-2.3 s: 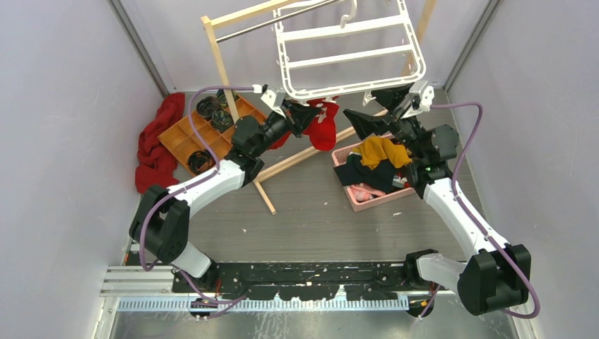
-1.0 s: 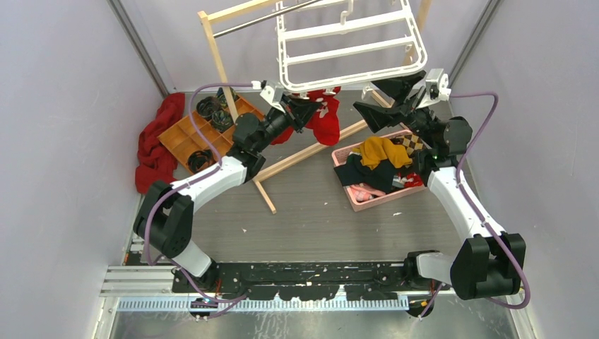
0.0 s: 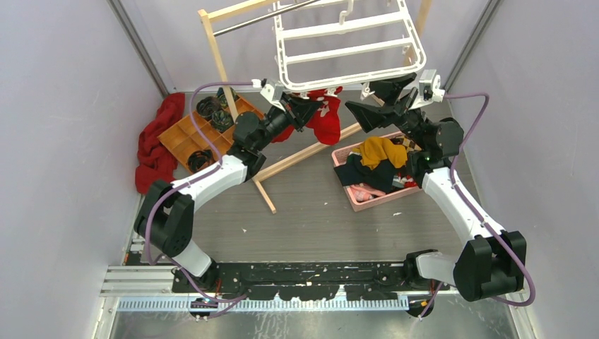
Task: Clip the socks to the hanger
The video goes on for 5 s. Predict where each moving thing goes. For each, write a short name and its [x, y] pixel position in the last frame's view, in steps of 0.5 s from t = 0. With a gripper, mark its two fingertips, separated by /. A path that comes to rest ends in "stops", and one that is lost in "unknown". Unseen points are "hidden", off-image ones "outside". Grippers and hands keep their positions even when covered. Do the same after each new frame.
red sock with white pattern: [326, 122] [326, 122] [327, 123] [328, 125] [330, 128] [329, 144] [329, 162] [336, 177] [343, 189] [348, 182] [355, 173]
white clip hanger: [347, 35] [347, 35] [348, 35] [350, 36] [351, 37] [351, 42] stops
red sock with beige cuff: [288, 121] [288, 121] [289, 121] [290, 123] [291, 124] [293, 133] [295, 141] [296, 140] [297, 137] [309, 135] [304, 133]
plain red sock: [321, 109] [321, 109] [322, 109] [322, 110] [322, 112] [324, 121] [326, 130] [327, 133] [326, 135] [334, 129] [331, 129]
robot's left gripper: [320, 100]/[320, 100] [320, 99]/[321, 99] [320, 99]/[321, 100] [321, 100]/[321, 100] [324, 104]/[324, 105] [329, 118]/[329, 118] [329, 139]/[330, 140] [329, 163]/[329, 164] [339, 169]/[339, 170] [344, 163]/[345, 164] [350, 155]/[350, 156]
robot's right gripper: [347, 101]/[361, 79] [348, 99]/[360, 81] [352, 94]/[357, 85] [354, 91]/[357, 86] [351, 92]/[354, 89] [352, 106]/[362, 95] [359, 134]/[378, 112] [359, 172]/[373, 147] [355, 185]/[364, 156] [353, 177]/[361, 150] [352, 164]/[359, 143]

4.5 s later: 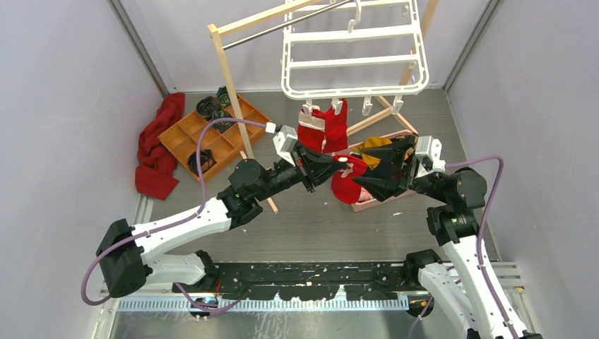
red sock with white pattern: [348, 181] [356, 172] [359, 166] [361, 162] [366, 167] [381, 175] [387, 174] stops
red sock with beige cuff: [310, 135] [303, 133] [314, 138] [310, 139] [312, 136] [310, 134] [308, 133] [304, 130] [300, 127] [296, 124] [292, 120]
plain red sock: [335, 128] [330, 129] [342, 131] [337, 132] [338, 131] [334, 134] [337, 132] [331, 130] [325, 129] [321, 128] [318, 125]
robot's left gripper: [345, 161]/[346, 162] [350, 153]/[350, 153] [351, 146]/[351, 147] [352, 141]/[352, 142] [353, 139]/[355, 144] [338, 139]/[351, 162] [357, 126]/[370, 151] [354, 102]/[370, 125] [359, 97]/[373, 115] [360, 93]/[375, 110] [357, 90]/[371, 105]
robot's right gripper: [353, 175]/[361, 149] [352, 163]/[359, 141] [359, 148]/[364, 135] [361, 145]/[365, 136] [364, 140]/[364, 140] [379, 154]/[379, 153] [386, 154]/[386, 153] stops

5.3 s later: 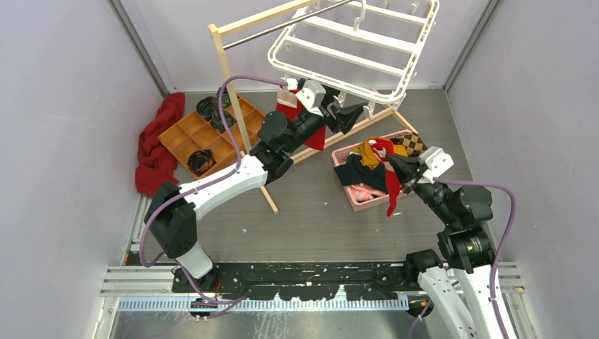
red sock with white pattern: [388, 174] [387, 175] [386, 172] [391, 156] [405, 135] [414, 123] stops
plain red sock: [314, 123] [311, 122] [310, 121] [317, 121] [322, 123] [324, 119] [324, 116] stops
robot's left gripper: [351, 86]/[367, 102] [346, 88]/[363, 106] [334, 93]/[354, 114] [331, 100]/[350, 123] [340, 97]/[356, 121] [351, 92]/[366, 115] [355, 91]/[368, 114] [353, 86]/[366, 108] [352, 77]/[366, 102] [343, 93]/[358, 115] [342, 84]/[359, 105]
robot's right gripper: [387, 152]/[388, 152] [386, 153]/[386, 152] [383, 154]/[383, 153] [390, 133]/[391, 133] [409, 107]/[409, 107] [420, 96]/[420, 96] stops

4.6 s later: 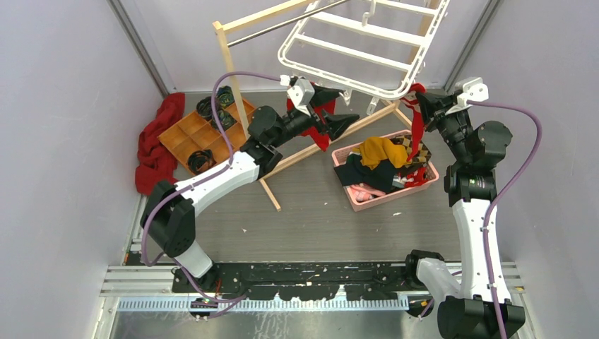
red sock with beige cuff: [295, 113] [292, 114] [292, 105] [289, 103] [292, 107] [291, 105] [292, 103] [294, 102] stops
plain red sock: [322, 120] [320, 111] [314, 110] [314, 105] [313, 111] [314, 108] [315, 107] stops
robot's left gripper: [343, 92]/[358, 114] [344, 79]/[360, 100] [349, 78]/[360, 99] [346, 75]/[356, 94] [345, 75]/[354, 93] [343, 76]/[351, 93] [343, 73]/[351, 90] [342, 73]/[350, 89] [341, 75]/[350, 90] [348, 72]/[353, 87] [353, 75]/[355, 91]

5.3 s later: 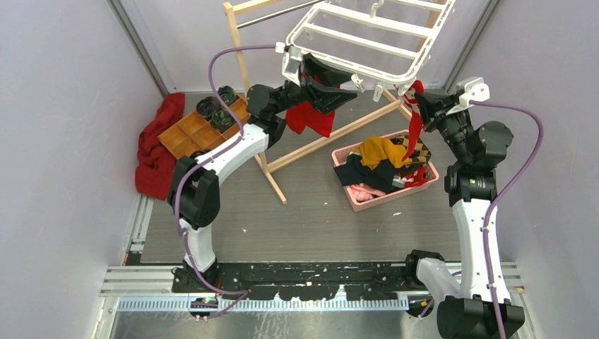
robot's left gripper: [354, 76]/[357, 92] [357, 75]/[361, 90] [357, 77]/[363, 92] [357, 77]/[363, 91] [358, 73]/[364, 90] [360, 73]/[365, 89] [361, 76]/[364, 91] [361, 76]/[364, 90] [362, 75]/[364, 89] [363, 77]/[364, 83] [363, 77]/[365, 82]

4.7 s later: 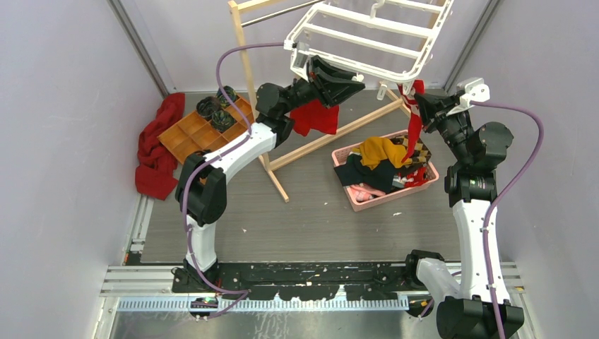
red sock with white pattern: [414, 120] [407, 130] [396, 148] [366, 153] [354, 137] [352, 122] [348, 121] [347, 123] stops
robot's left gripper: [363, 77]/[364, 83] [362, 74]/[364, 78] [362, 71]/[363, 74] [362, 70]/[363, 73] [361, 68]/[363, 71] stops
robot's right gripper: [418, 93]/[419, 93] [413, 100]/[414, 100] [399, 125]/[400, 125] [363, 130]/[363, 130] [354, 115]/[354, 115] [350, 100]/[350, 100] [349, 96]/[349, 96] [348, 98]/[349, 98] stops

